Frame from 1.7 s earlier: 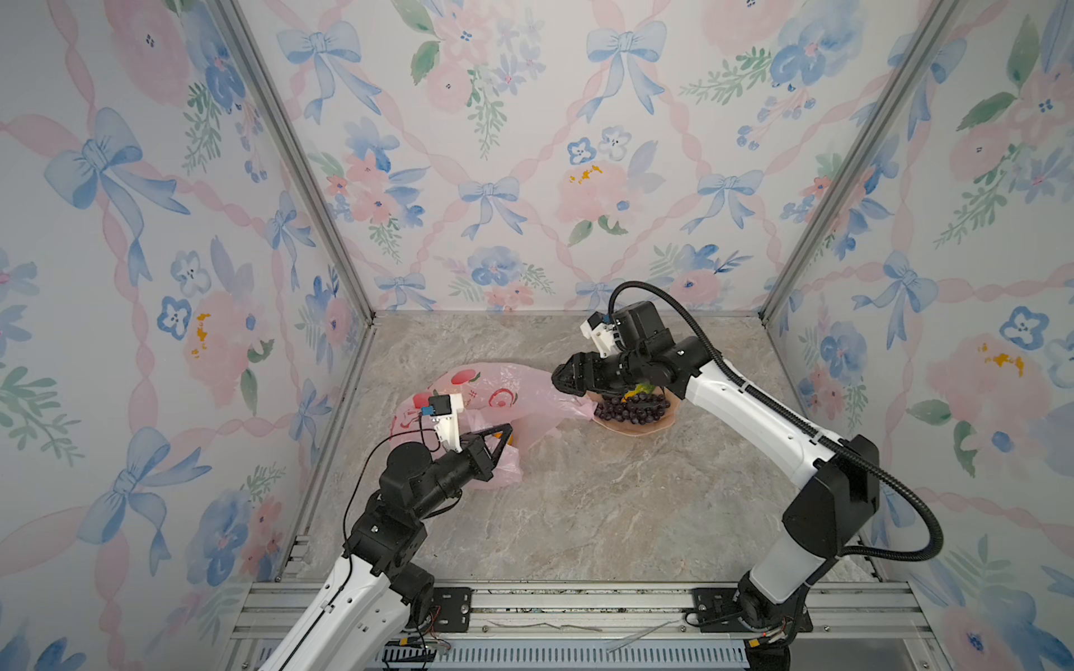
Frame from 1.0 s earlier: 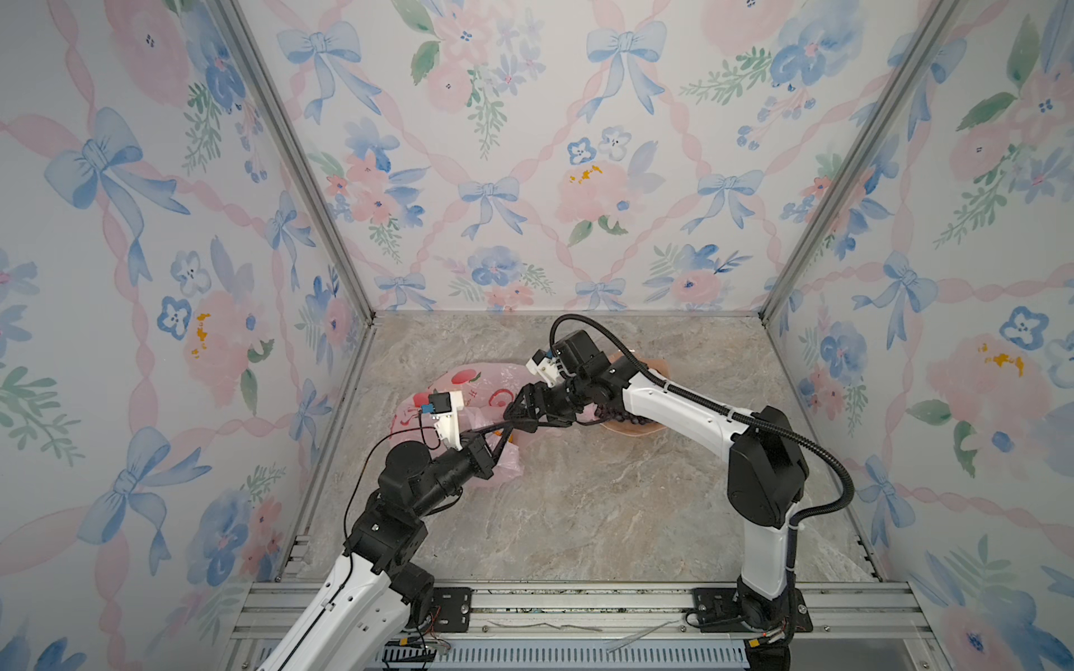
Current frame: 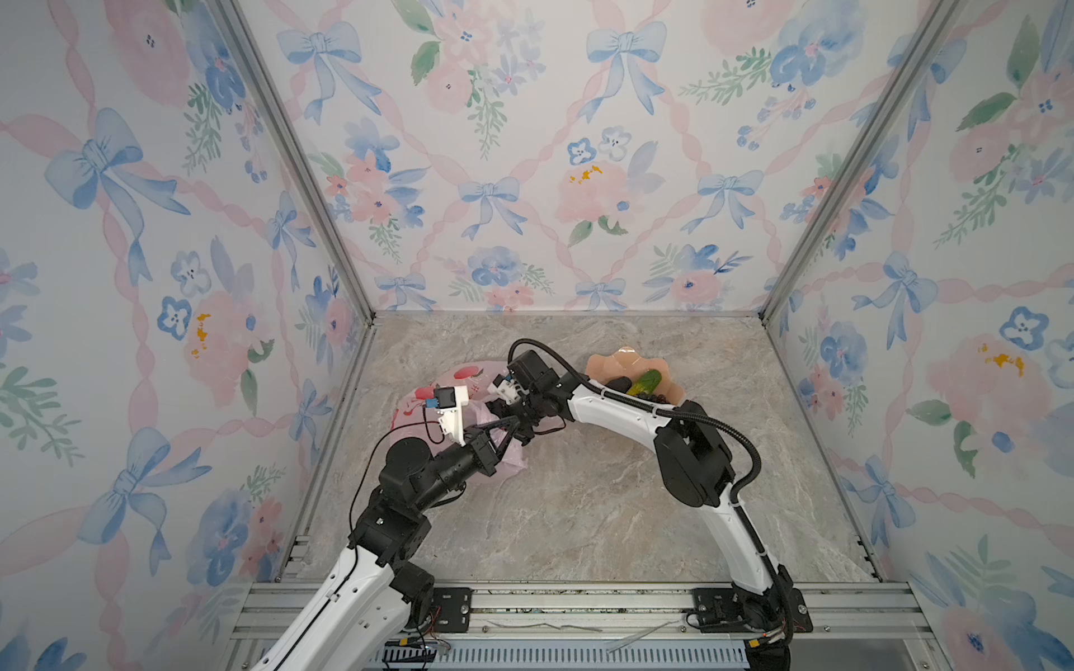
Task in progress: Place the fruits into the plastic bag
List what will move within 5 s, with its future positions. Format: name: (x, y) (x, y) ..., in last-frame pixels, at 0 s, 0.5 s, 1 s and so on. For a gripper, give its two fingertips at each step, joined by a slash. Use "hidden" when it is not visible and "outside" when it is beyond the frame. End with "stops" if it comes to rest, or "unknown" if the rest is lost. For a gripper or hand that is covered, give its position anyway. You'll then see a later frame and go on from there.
pink plastic bag: (473, 416) (473, 416) (475, 416) (477, 415) (488, 412) (497, 408) stops
robot's right gripper: (468, 436)/(491, 445) (462, 435)/(488, 446) (460, 434)/(489, 446) (461, 434)/(489, 446) (503, 390)/(532, 396) (502, 362)/(531, 366) (515, 390)/(545, 395) (579, 354)/(607, 359) (644, 359)/(682, 368) (642, 379)/(680, 390) (636, 375)/(673, 389)

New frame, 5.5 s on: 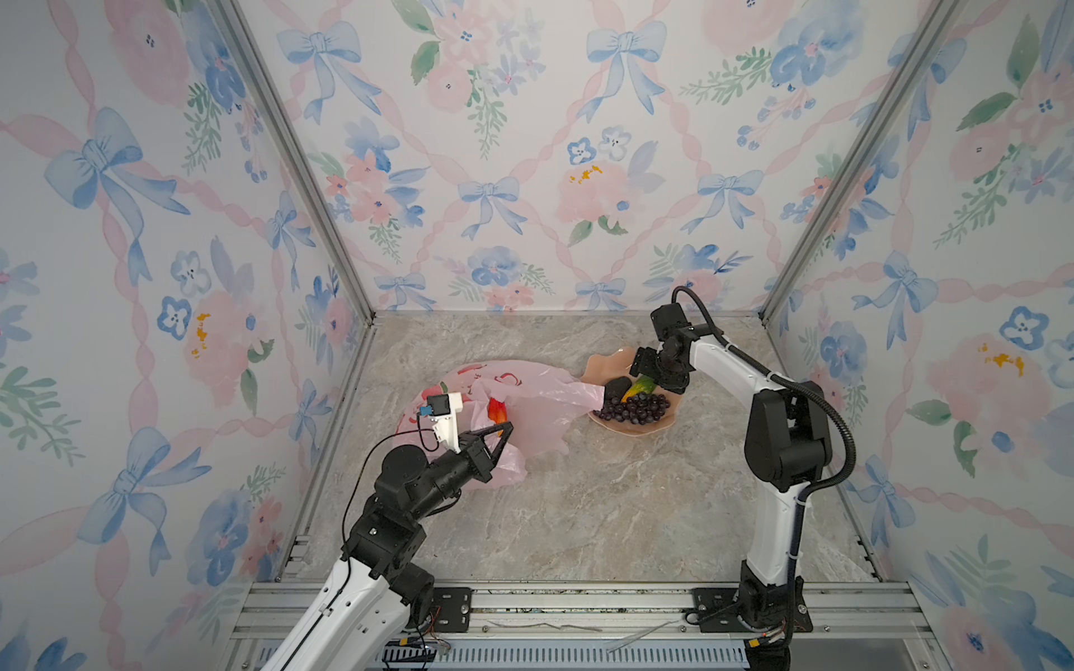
green and orange papaya: (644, 384) (641, 386) (639, 386) (641, 379) (641, 364) (617, 356) (558, 376) (516, 405) hidden hidden hidden
robot's right gripper: (634, 374)/(664, 386) (633, 377)/(658, 387) (633, 379)/(652, 387) (636, 366)/(652, 373) (640, 346)/(653, 354) (634, 334)/(644, 344) (545, 364)/(556, 368) (509, 400)/(520, 402) (493, 434)/(505, 434) (476, 443)/(489, 443) (459, 446)/(474, 447)

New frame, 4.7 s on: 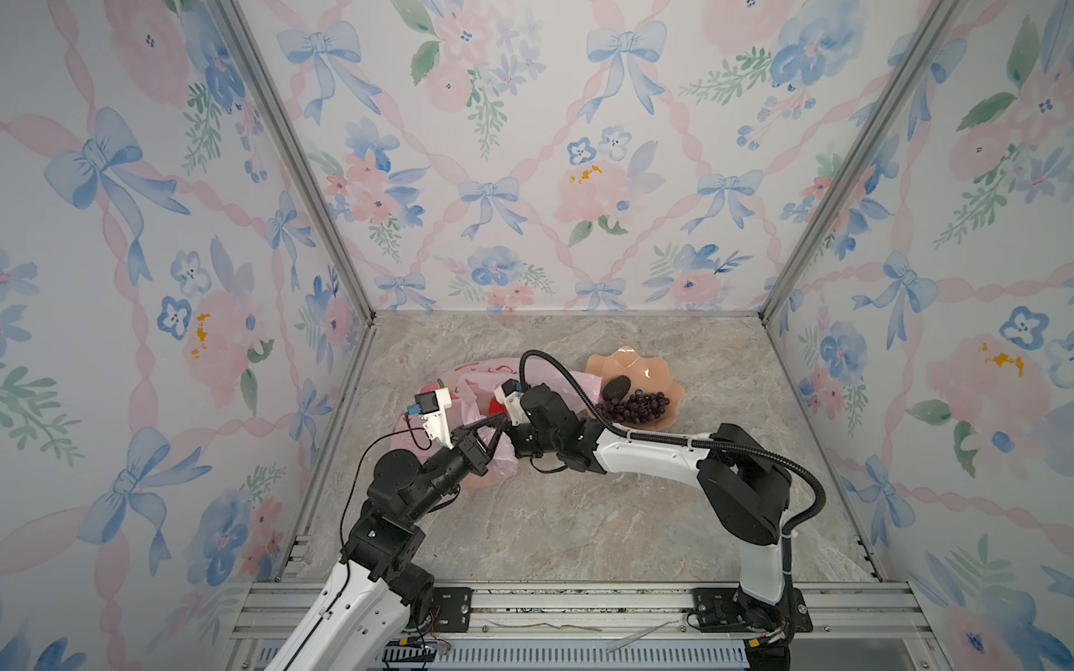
robot's right gripper: (470, 444)/(484, 444) (456, 449)/(472, 450) (456, 452)/(474, 453) (457, 453)/(475, 453) (480, 442)/(501, 436) (534, 414)/(560, 405) (601, 370)/(640, 367) (651, 350)/(692, 358) (627, 364)/(664, 370) (612, 373)/(648, 377) (602, 385)/(637, 386)

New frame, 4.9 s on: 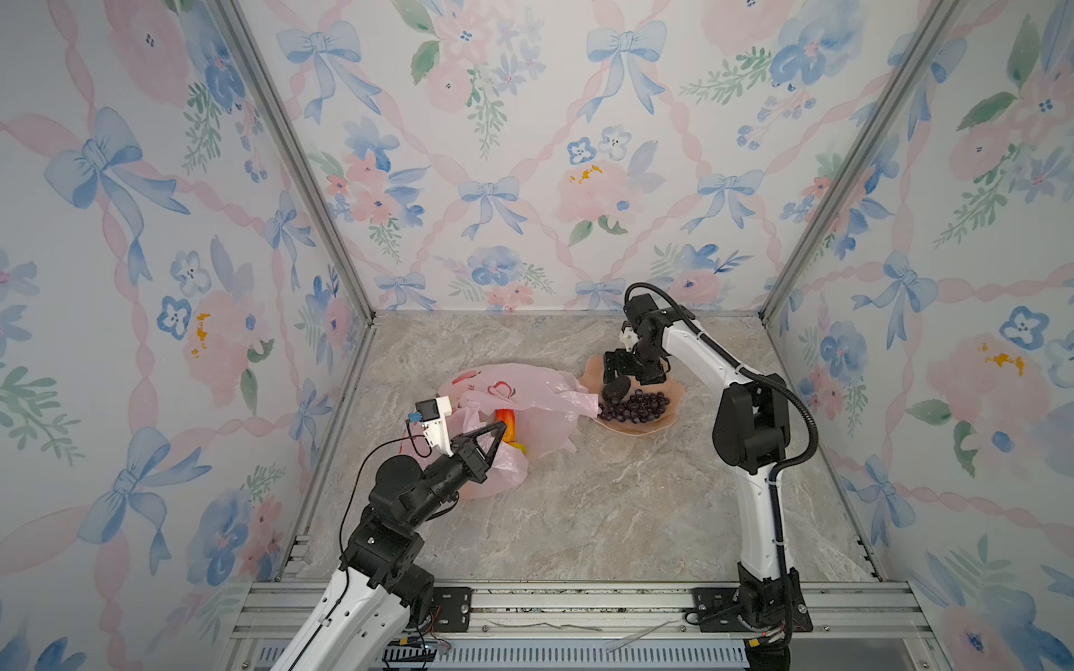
dark avocado: (616, 389) (614, 388) (613, 386) (615, 382) (619, 376) (607, 375) (594, 373) (573, 380) (528, 421) (515, 439) hidden
robot's right gripper: (604, 382)/(639, 383) (600, 387)/(634, 388) (599, 396)/(630, 395) (602, 392)/(622, 393) (608, 381)/(625, 382) (615, 366)/(632, 368) (617, 354)/(631, 360) (558, 382)/(568, 385) (510, 442)/(524, 440) (489, 466)/(504, 462) (478, 472)/(497, 468)

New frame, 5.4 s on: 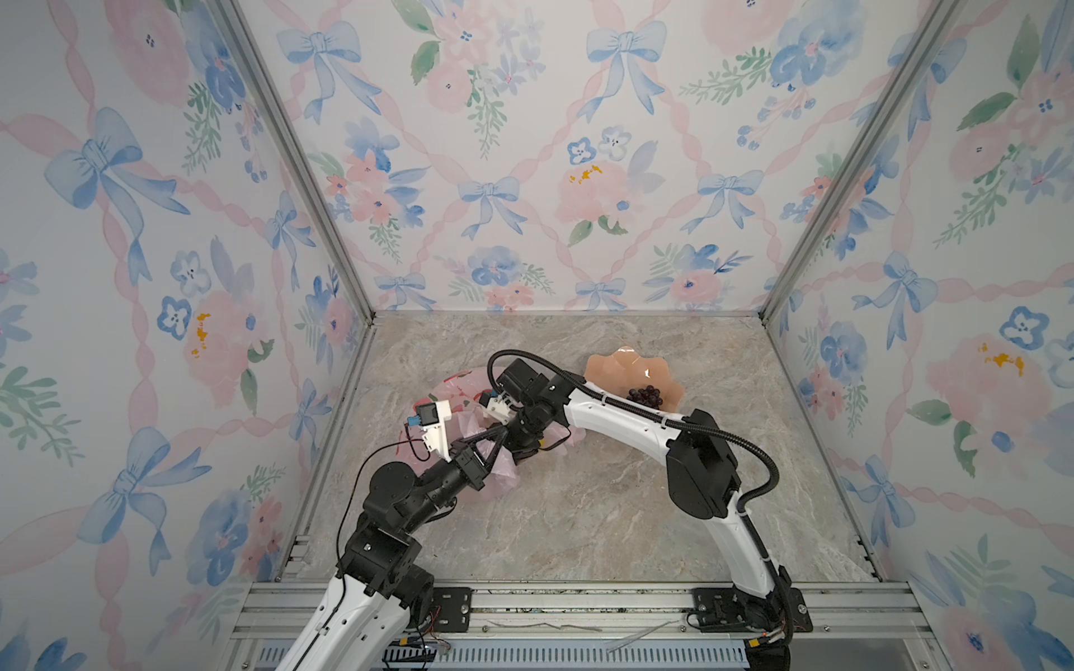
pink plastic bag: (492, 426) (499, 421) (505, 417) (504, 415) (502, 412) (503, 414) (508, 419) (526, 427) (537, 428) stops
dark avocado: hidden hidden (510, 459) (510, 455) (510, 451) (512, 452) (518, 457) (534, 459) stops
red and orange mango: hidden hidden (503, 423) (503, 424) (503, 424) (504, 419) (514, 415) (548, 424) stops
red and yellow mango: hidden hidden (523, 440) (521, 436) (519, 431) (519, 430) (525, 434) (552, 446) stops
robot's right gripper: (475, 468)/(499, 463) (513, 419)/(539, 412) (529, 370)/(556, 372) (523, 350)/(548, 357) (517, 348)/(544, 356) (520, 357)/(548, 365) (532, 367)/(561, 370) (517, 375)/(531, 394) (487, 342)/(481, 372) (574, 295)/(592, 313) (643, 383)/(682, 392)

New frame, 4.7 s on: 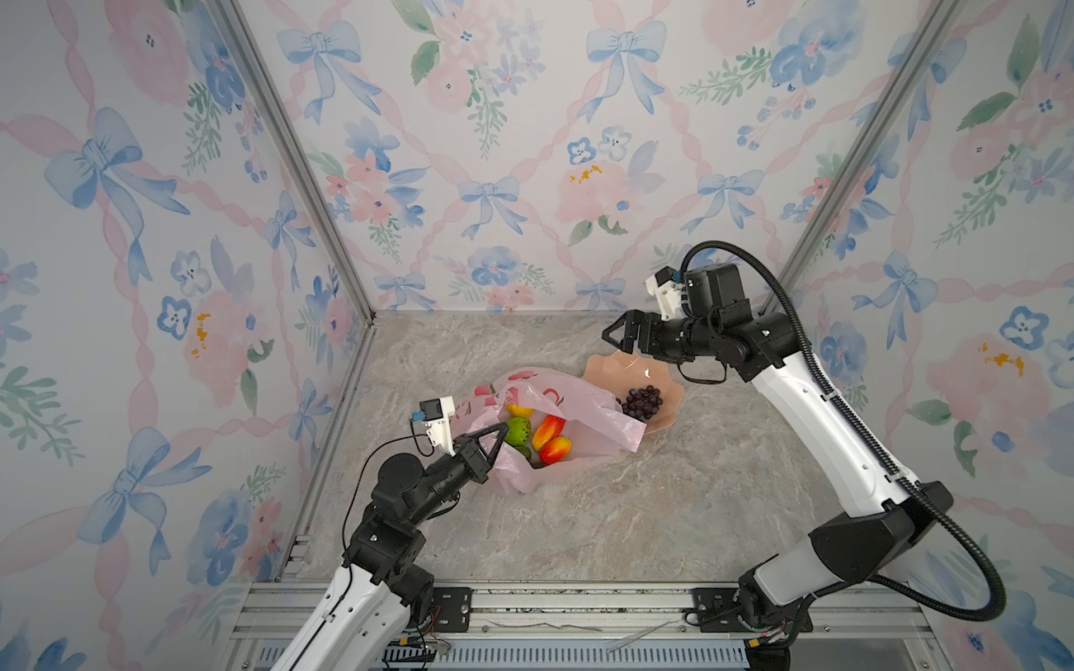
bunch of purple grapes: (631, 406) (631, 406) (631, 406) (630, 407) (627, 400) (626, 398) (626, 398) (628, 388) (633, 373) (641, 348) (641, 330)
robot's right gripper: (605, 334)/(639, 343) (640, 393)/(678, 403) (634, 393)/(669, 408) (630, 394)/(659, 410) (619, 383)/(643, 396) (624, 384)/(638, 390) (630, 383)/(634, 385) (634, 375)/(639, 376) (639, 353)/(644, 354) (647, 313)/(655, 314) (636, 284)/(645, 284)

